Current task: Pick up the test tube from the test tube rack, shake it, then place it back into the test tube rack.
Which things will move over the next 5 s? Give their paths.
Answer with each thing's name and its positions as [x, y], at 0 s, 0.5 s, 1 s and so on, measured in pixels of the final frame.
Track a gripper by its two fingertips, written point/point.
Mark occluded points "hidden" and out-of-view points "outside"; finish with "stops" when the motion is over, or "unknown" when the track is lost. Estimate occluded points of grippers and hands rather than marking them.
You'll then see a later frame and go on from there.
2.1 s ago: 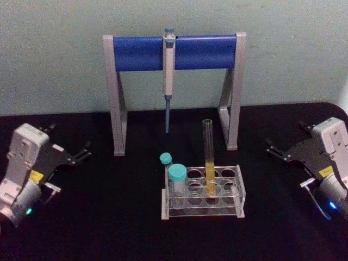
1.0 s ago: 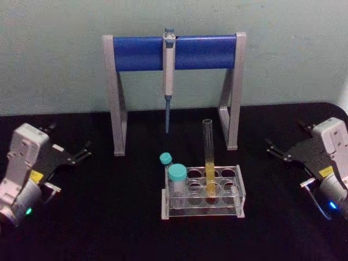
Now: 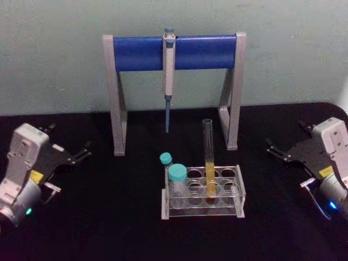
robot's right gripper: [270, 139]/[301, 122] [270, 139]/[301, 122] [266, 141]/[297, 124] [240, 149]/[269, 131] [212, 151]/[238, 133] [195, 149]/[219, 131] [189, 153]/[213, 136] [190, 153]/[213, 136] [195, 149]/[208, 139] [200, 146]/[205, 142] [200, 144]/[206, 140]

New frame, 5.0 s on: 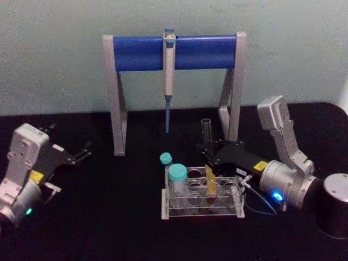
glass test tube with yellow liquid: [209, 158] [212, 150] [217, 134] [217, 121] [216, 115] [231, 116] [222, 136] [210, 130] [213, 118] [219, 124] [223, 136]
robot's right gripper: [200, 144]/[206, 140] [204, 138]/[210, 134] [210, 122]/[217, 117] [207, 104]/[214, 99] [203, 103]/[209, 98] [224, 103]/[231, 99] [216, 127]/[223, 123] [200, 115]/[206, 110] [207, 103]/[214, 99] [217, 104]/[224, 100] [220, 122]/[227, 118]

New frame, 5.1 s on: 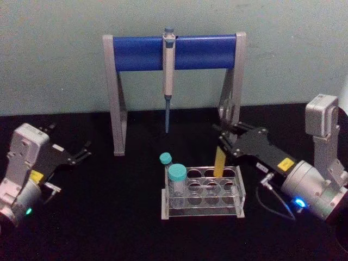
glass test tube with yellow liquid: [224, 138] [217, 129] [209, 119] [217, 116] [217, 123] [213, 134] [209, 139] [204, 126] [212, 119] [218, 119] [219, 120]
robot's right gripper: [216, 126]/[222, 121] [194, 120]/[200, 115] [198, 105]/[204, 101] [212, 102]/[218, 98] [217, 104]/[223, 100] [219, 119]/[225, 114] [198, 127]/[204, 122] [195, 112]/[200, 107] [207, 105]/[212, 101] [212, 106]/[218, 102] [212, 106]/[217, 102]

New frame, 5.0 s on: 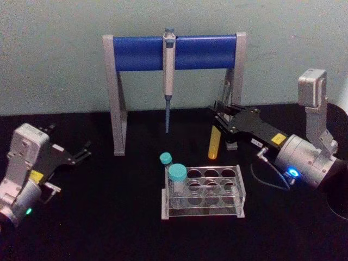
glass test tube with yellow liquid: [219, 120] [219, 123] [218, 131] [216, 140] [216, 142] [216, 146] [215, 152] [214, 156] [213, 161] stops
robot's right gripper: [212, 106]/[217, 102] [212, 109]/[217, 104] [210, 121]/[215, 115] [208, 128]/[214, 122] [208, 130]/[214, 124] [209, 133]/[214, 128] [209, 140]/[214, 135] [208, 146]/[213, 141] [205, 150]/[210, 145] [205, 150]/[210, 146] [201, 153]/[212, 143]

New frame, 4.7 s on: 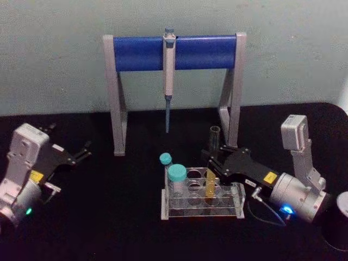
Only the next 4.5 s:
robot's right gripper: [205, 150]/[210, 146] [199, 155]/[213, 141] [196, 159]/[217, 138] [214, 160]/[237, 139] [257, 151]/[288, 139] [253, 166]/[284, 157] [248, 170]/[278, 161] stops

